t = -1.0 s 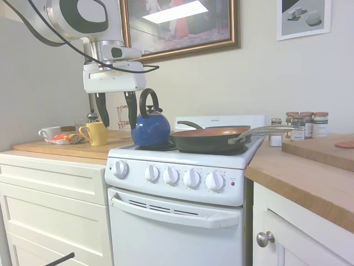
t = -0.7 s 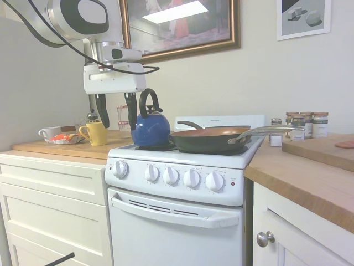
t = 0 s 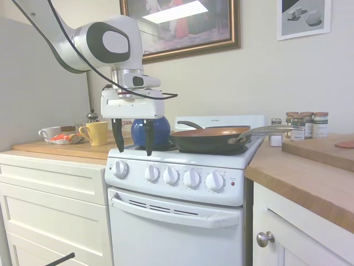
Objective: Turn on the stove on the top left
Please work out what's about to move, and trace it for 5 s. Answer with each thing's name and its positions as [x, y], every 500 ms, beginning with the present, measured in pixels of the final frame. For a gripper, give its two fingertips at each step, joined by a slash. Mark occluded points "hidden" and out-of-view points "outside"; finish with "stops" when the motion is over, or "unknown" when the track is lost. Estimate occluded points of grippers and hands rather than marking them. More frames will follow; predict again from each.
gripper: [146, 152]/[124, 149] [159, 162]/[141, 161] [159, 166]/[151, 165] [159, 164]/[159, 164] [164, 168]/[164, 168] [169, 169]/[169, 169] [170, 169]/[170, 169] [165, 169]/[165, 169] [163, 169]/[163, 169] [163, 177]/[163, 177] [163, 178]/[163, 178]

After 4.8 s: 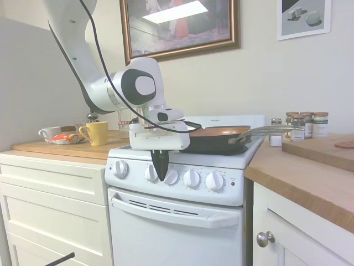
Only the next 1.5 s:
gripper: [164, 178]/[164, 178] [160, 172]/[160, 172] [149, 154]/[149, 154] [148, 151]/[142, 150]

